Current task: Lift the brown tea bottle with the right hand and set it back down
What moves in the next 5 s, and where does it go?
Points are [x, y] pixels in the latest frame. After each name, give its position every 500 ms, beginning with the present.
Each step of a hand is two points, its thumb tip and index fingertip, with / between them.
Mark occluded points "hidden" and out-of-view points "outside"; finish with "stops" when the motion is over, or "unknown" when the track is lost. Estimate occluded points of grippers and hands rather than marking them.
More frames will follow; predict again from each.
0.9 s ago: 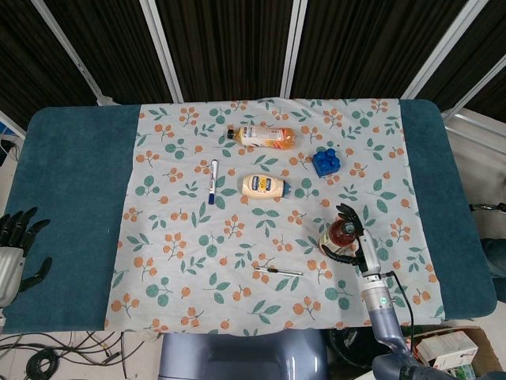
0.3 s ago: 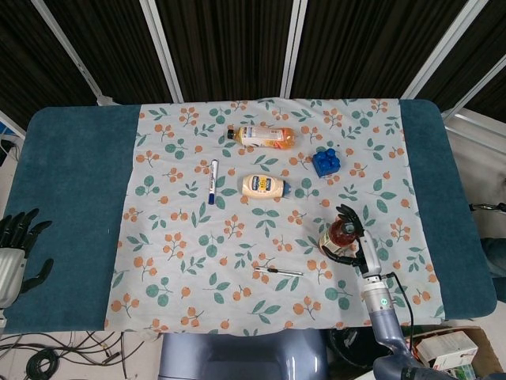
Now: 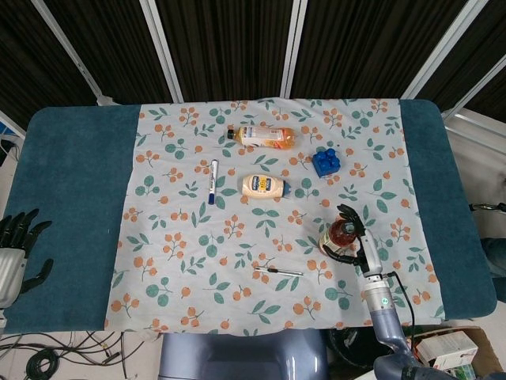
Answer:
brown tea bottle: [337, 238] [337, 238] [337, 236] [341, 200] [357, 186] [354, 192] [358, 195] [359, 183] [366, 185] [358, 200] [349, 211]
right robot hand: [323, 245]/[338, 206] [326, 242]/[331, 215] [327, 238]/[328, 220] [333, 201]/[328, 184] [356, 185]/[341, 168] [349, 196]/[339, 177] [346, 208]/[344, 178] [351, 190]/[342, 166] [362, 191]/[345, 169] [349, 208]/[340, 184] [335, 218]/[337, 195]

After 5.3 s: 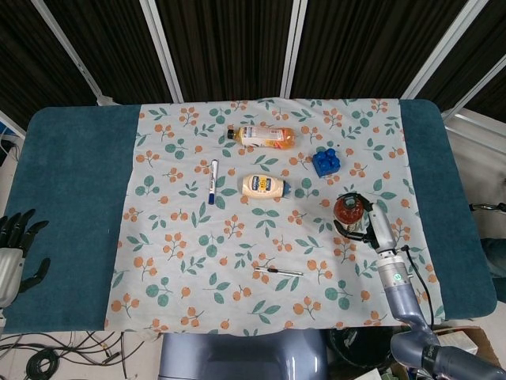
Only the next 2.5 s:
brown tea bottle: [349, 214] [343, 222] [337, 230] [340, 233] stops
right robot hand: [334, 221]/[338, 199] [329, 227]/[333, 205] [324, 236]/[331, 208] [331, 244]/[347, 195] [373, 250]/[387, 196] [421, 283]/[426, 232]

